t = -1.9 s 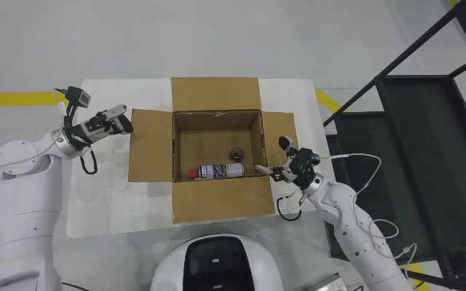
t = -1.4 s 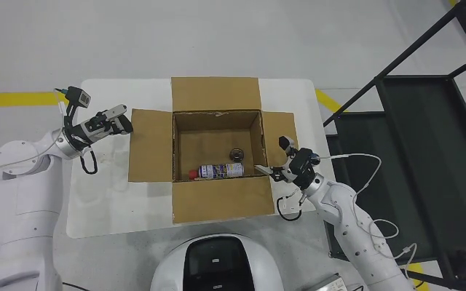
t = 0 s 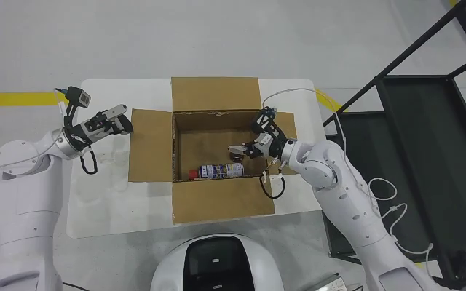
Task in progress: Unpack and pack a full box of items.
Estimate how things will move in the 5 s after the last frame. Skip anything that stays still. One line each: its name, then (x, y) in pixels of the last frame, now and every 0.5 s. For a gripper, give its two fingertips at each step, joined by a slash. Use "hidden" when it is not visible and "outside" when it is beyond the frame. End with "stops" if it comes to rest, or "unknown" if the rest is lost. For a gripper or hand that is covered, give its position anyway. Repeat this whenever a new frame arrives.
round metal flange part: (237, 155) (237, 155) (237, 155) (237, 155) (237, 155) (237, 155) (237, 155) (236, 152) (233, 148) (229, 148) (224, 148)
robot's right gripper: (228, 152)/(252, 122) (218, 159)/(238, 128) (218, 160)/(235, 132) (218, 160)/(235, 132) (229, 163)/(245, 135) (231, 159)/(243, 138) (233, 158)/(241, 145) (235, 155)/(235, 153) (232, 146)/(232, 145) (224, 147)/(224, 145) (222, 148)/(223, 147)

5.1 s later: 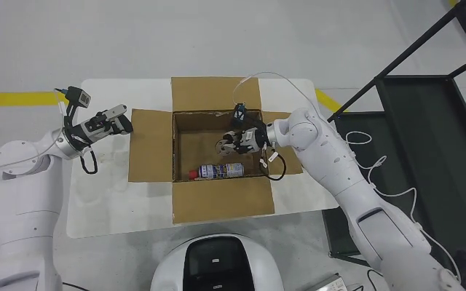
round metal flange part: (224, 148) (225, 144) (250, 143) (287, 148) (297, 149) (306, 164) (312, 178) (308, 177) (302, 180) (305, 180) (307, 180)
robot's right gripper: (222, 148)/(223, 147) (222, 148)/(223, 147) (249, 138)/(249, 137) (296, 149)/(297, 148) (298, 148)/(299, 147) (313, 163)/(313, 163) (310, 177)/(311, 178) (304, 175)/(305, 176) (301, 174)/(302, 175) (303, 168)/(317, 179) (325, 156)/(331, 162)

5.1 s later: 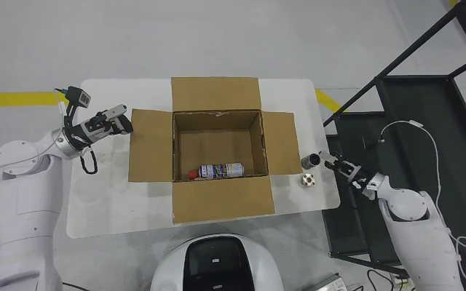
robot's right gripper: (320, 153)/(326, 156) (267, 157)/(282, 142) (268, 153)/(284, 139) (227, 168)/(243, 131) (219, 167)/(235, 129) (219, 167)/(235, 129) (218, 172)/(229, 133) (214, 173)/(220, 135) (218, 178)/(223, 143) (217, 183)/(222, 148) (215, 186)/(219, 153)

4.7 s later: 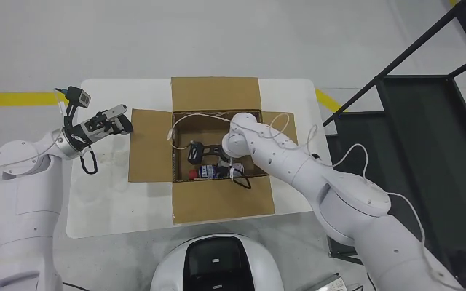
blue spray can with red cap: (217, 172) (217, 172) (219, 168) (218, 156) (215, 143) (221, 141) (260, 139) (303, 147) (308, 148) (328, 166) (326, 176)
robot's right gripper: (216, 185)/(221, 151) (215, 187)/(219, 154) (216, 180)/(219, 162) (213, 168)/(216, 153) (208, 154)/(211, 138) (210, 153)/(210, 134) (254, 151)/(260, 127) (288, 158)/(297, 135) (288, 158)/(298, 137) (315, 176)/(326, 160) (313, 179)/(325, 163)

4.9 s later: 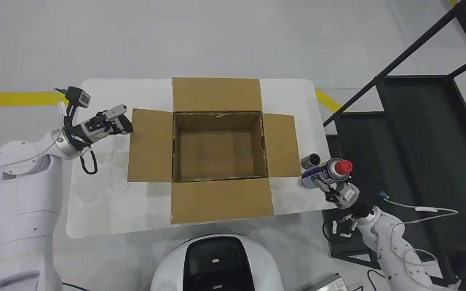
blue spray can with red cap: (327, 174) (323, 186) (317, 195) (307, 194) (302, 191) (303, 191) (303, 191) (304, 192) (313, 196) (312, 182) (280, 169)
robot's right gripper: (313, 179)/(325, 163) (314, 182)/(327, 168) (305, 199)/(318, 186) (295, 198)/(308, 185) (290, 194)/(302, 182) (294, 211)/(320, 186) (291, 205)/(316, 180) (288, 198)/(304, 181) (301, 201)/(313, 187) (303, 189)/(316, 170) (258, 183)/(269, 161)

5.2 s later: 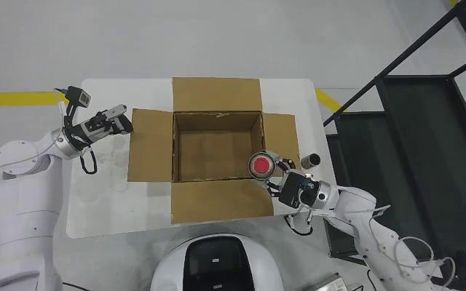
blue spray can with red cap: (264, 165) (261, 164) (245, 156) (227, 149) (227, 151) (228, 152) (224, 162) (218, 167) (218, 172) stops
robot's left gripper: (134, 120)/(123, 107) (134, 120)/(123, 107) (134, 120)/(123, 107) (134, 120)/(123, 107) (134, 120)/(124, 107) (117, 117)/(106, 103) stops
robot's right gripper: (249, 180)/(259, 157) (249, 180)/(259, 157) (235, 167)/(239, 144) (223, 166)/(225, 145) (225, 164)/(229, 143) (227, 163)/(230, 145) (224, 175)/(225, 159) (219, 179)/(220, 148) (215, 168)/(217, 132) (252, 178)/(264, 136) (270, 183)/(286, 142)

